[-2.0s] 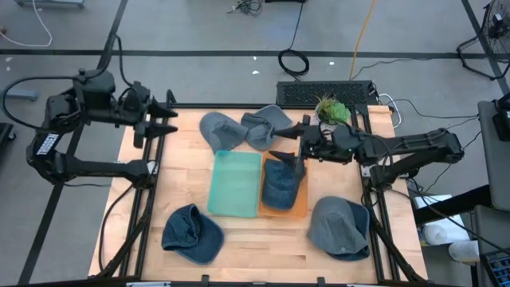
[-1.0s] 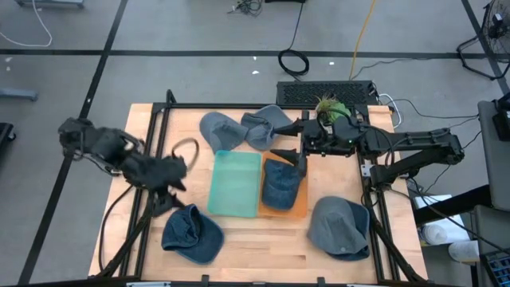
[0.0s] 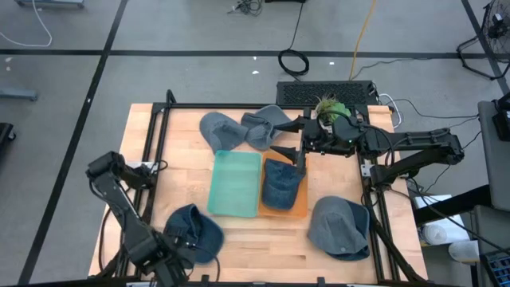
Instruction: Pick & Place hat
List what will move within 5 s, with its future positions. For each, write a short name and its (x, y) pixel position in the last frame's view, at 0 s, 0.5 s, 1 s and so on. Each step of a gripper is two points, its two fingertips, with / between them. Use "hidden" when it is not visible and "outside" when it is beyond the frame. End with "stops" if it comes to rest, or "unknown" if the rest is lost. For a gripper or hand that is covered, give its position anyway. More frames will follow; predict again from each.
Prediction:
dark blue baseball cap: (192, 234) (192, 234) (192, 234) (191, 233) (191, 231) (190, 231) (187, 229) (184, 232) (189, 226) (196, 213) (200, 190)
robot's left gripper: (177, 249)/(172, 268) (194, 250)/(190, 269) (196, 251)/(193, 268) (195, 249)/(193, 265) (193, 248)/(192, 264) (192, 244)/(192, 261) (190, 248)/(190, 253) (191, 250)/(191, 250) (196, 242)/(196, 243) (194, 225)/(194, 226) (190, 198)/(190, 199)

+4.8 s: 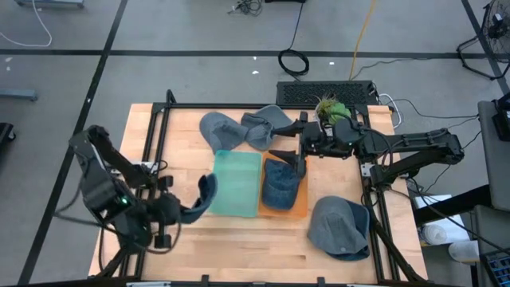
dark blue baseball cap: (197, 202) (204, 172) (212, 136) (221, 107) (221, 84) (226, 79) (231, 74) (236, 69) (237, 73) (254, 91) (310, 126)
robot's left gripper: (192, 210)/(192, 211) (190, 186)/(190, 187) (199, 150)/(199, 151) (204, 128)/(204, 129) (195, 114)/(195, 114) (184, 106)/(184, 107) (200, 110)/(200, 110) (208, 109)/(208, 110) (210, 106)/(211, 109) (207, 87)/(213, 105) (205, 105)/(209, 129)
robot's right gripper: (269, 150)/(271, 133) (271, 145)/(272, 127) (275, 128)/(274, 114) (277, 113)/(277, 100) (287, 110)/(283, 94) (288, 82)/(288, 65) (271, 79)/(271, 62) (272, 89)/(270, 76) (275, 88)/(275, 87) (298, 86)/(297, 85) (309, 104)/(308, 103)

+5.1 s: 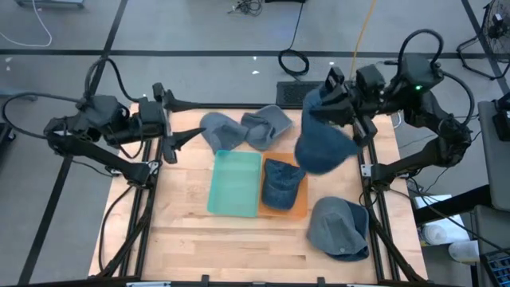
dark blue baseball cap: (324, 134) (312, 148) (301, 162) (290, 175) (287, 182) (284, 188) stops
robot's left gripper: (201, 105)/(206, 127) (190, 101)/(194, 122) stops
robot's right gripper: (309, 111)/(308, 110) (304, 138)/(303, 138) (299, 160)/(298, 160) (296, 172)/(296, 172) (297, 176)/(296, 176) (292, 187)/(292, 187) (289, 182)/(289, 181) (288, 169)/(287, 168) (290, 167)/(290, 166) (290, 170)/(290, 168) (290, 166)/(288, 155)

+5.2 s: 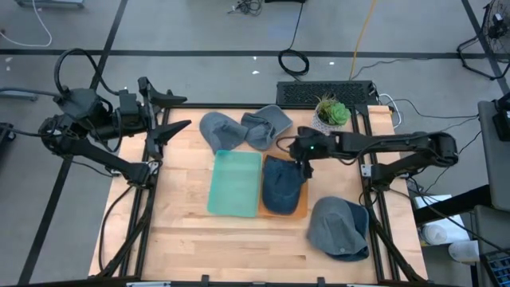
robot's right gripper: (287, 161)/(287, 148) (286, 151)/(289, 138) (283, 143)/(286, 128) (287, 159)/(289, 142) (296, 181)/(299, 164) (315, 218)/(311, 203) (345, 258)/(339, 246) (364, 271)/(358, 261) (350, 243)/(347, 226) (341, 233)/(341, 214) (340, 229)/(341, 212)

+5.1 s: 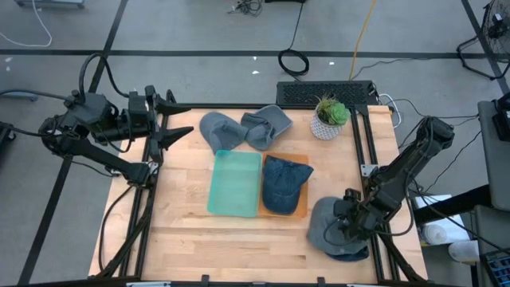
gray baseball cap: (335, 227) (335, 230) (338, 231) (333, 212) (329, 193) (323, 173) (293, 159) (263, 145) (233, 132) (231, 132) (228, 132)
robot's left gripper: (192, 108)/(194, 127) (192, 108)/(194, 127) (192, 108)/(194, 127) (192, 111)/(195, 130) (193, 111)/(195, 131) (193, 108)/(196, 125) (194, 106)/(197, 116) (196, 115)/(199, 122) (209, 127)/(214, 135) (214, 132)/(217, 138) (215, 140)/(215, 140)
robot's right gripper: (340, 230)/(341, 213) (342, 228)/(343, 220) (343, 225)/(343, 225) (352, 212)/(352, 212) (356, 186)/(356, 186) (334, 164)/(334, 164) (292, 130)/(292, 130) (259, 123)/(259, 123) (248, 127)/(248, 127) (245, 135)/(245, 135) (244, 139)/(244, 138)

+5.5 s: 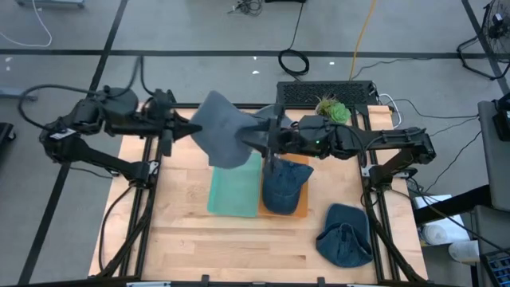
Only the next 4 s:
gray baseball cap: (225, 132) (212, 111) (205, 92) (212, 85) (228, 88) (236, 96) (237, 96) (274, 126) (284, 167)
robot's left gripper: (201, 126)/(201, 126) (184, 111)/(184, 112) (177, 101)/(177, 102) (176, 88)/(177, 88) (200, 99)/(200, 100) (211, 107)/(212, 107) (213, 102)/(214, 103) (190, 116)/(190, 123) (196, 123)/(195, 132)
robot's right gripper: (243, 140)/(245, 129) (240, 143)/(245, 130) (243, 127)/(253, 123) (245, 117)/(248, 117) (247, 113)/(249, 113) (249, 114)/(249, 112) (250, 116)/(250, 116) (281, 114)/(281, 114) (288, 157)/(288, 157)

